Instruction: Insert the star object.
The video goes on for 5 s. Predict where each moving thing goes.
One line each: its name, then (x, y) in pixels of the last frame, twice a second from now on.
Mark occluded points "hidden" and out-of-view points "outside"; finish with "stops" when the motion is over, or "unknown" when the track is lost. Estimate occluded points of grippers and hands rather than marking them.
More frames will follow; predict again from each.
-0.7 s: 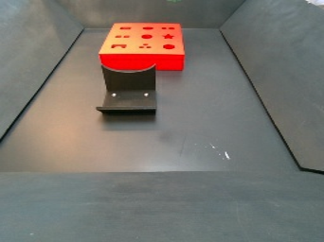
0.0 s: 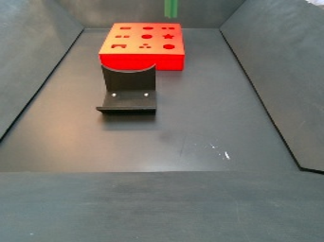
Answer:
green star peg: (171, 8) (166, 8) (165, 10) (166, 13) (168, 16) (167, 17) (170, 18) (170, 20) (171, 21) stops

